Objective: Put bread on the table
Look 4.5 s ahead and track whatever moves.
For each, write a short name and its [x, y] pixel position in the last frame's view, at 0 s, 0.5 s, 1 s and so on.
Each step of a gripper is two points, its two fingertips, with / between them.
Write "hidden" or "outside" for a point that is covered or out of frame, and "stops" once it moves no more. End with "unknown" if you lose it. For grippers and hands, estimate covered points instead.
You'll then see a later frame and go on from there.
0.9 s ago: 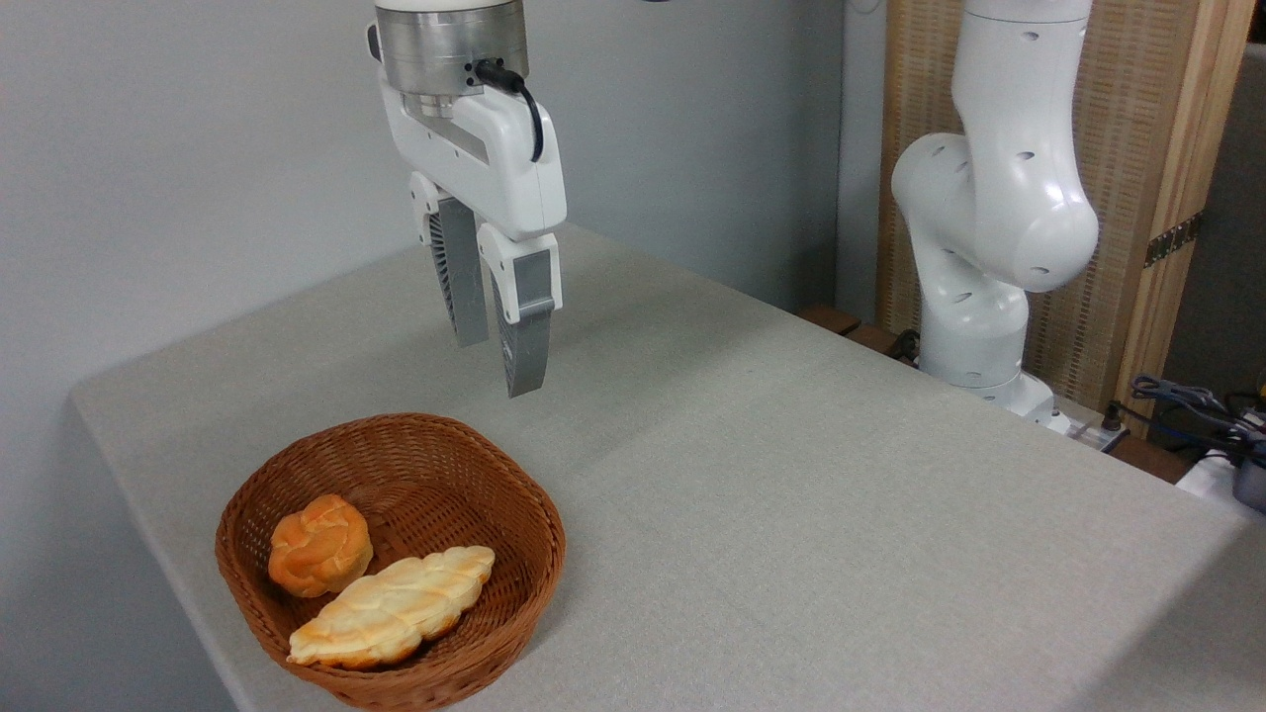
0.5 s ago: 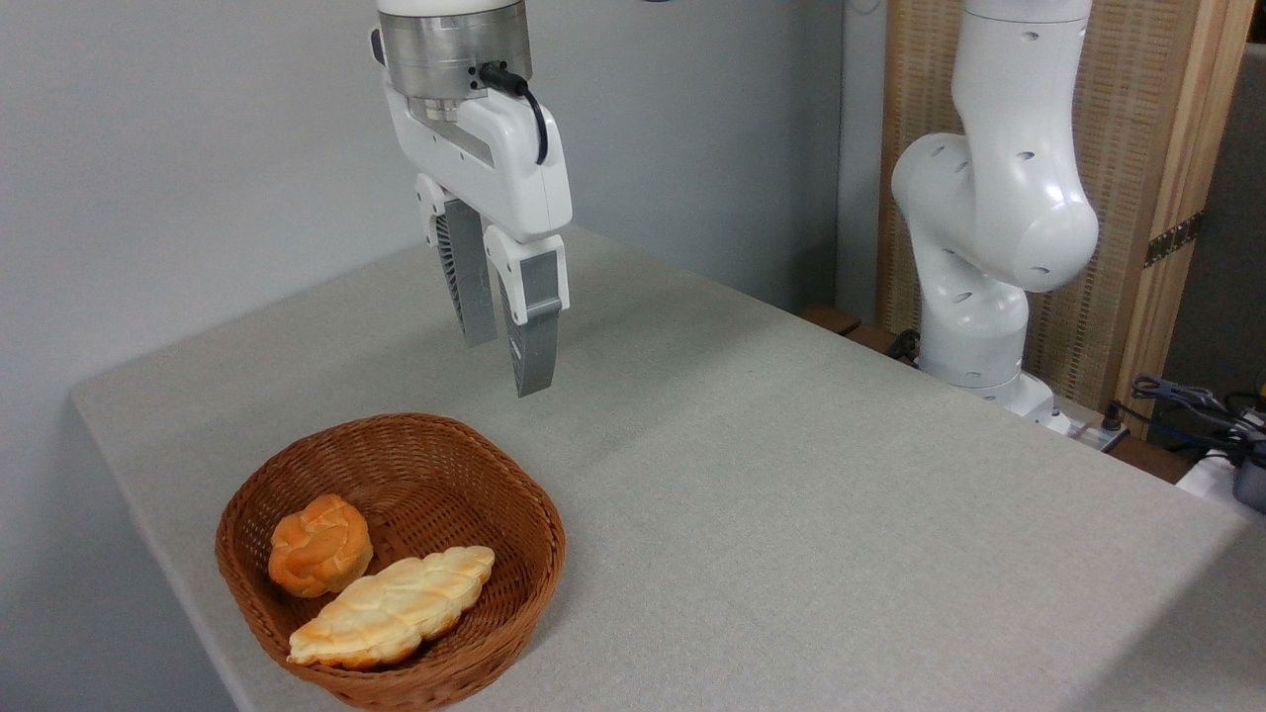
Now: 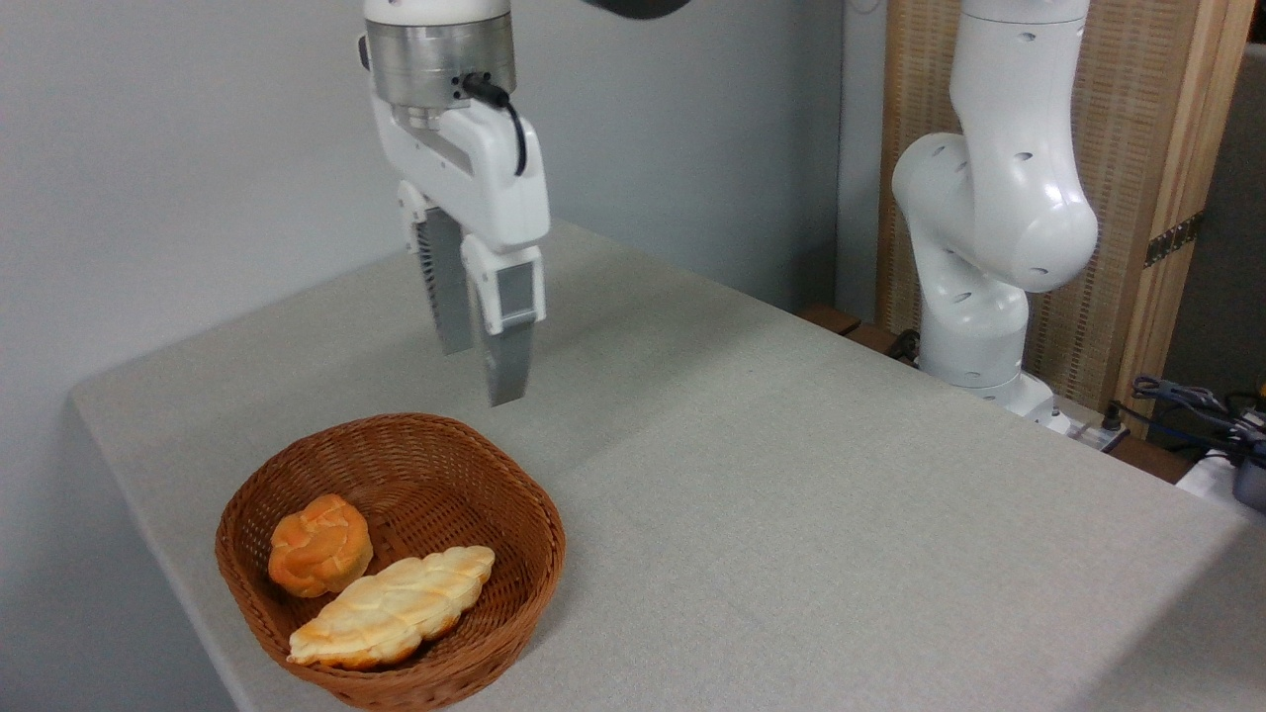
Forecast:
round golden bread roll: [320, 546] [320, 546] [320, 546] [322, 540] [324, 529] [326, 518] [402, 485] [527, 437] [580, 424] [611, 451]
robot gripper: [506, 400]/[457, 350] [444, 462]/[407, 409] [381, 525]/[358, 469] [353, 543]/[337, 492] [349, 532]/[336, 492] [344, 521]/[335, 492] [418, 487]/[406, 465] [543, 439]/[524, 418] [597, 424]/[562, 392] [598, 431]/[552, 386]

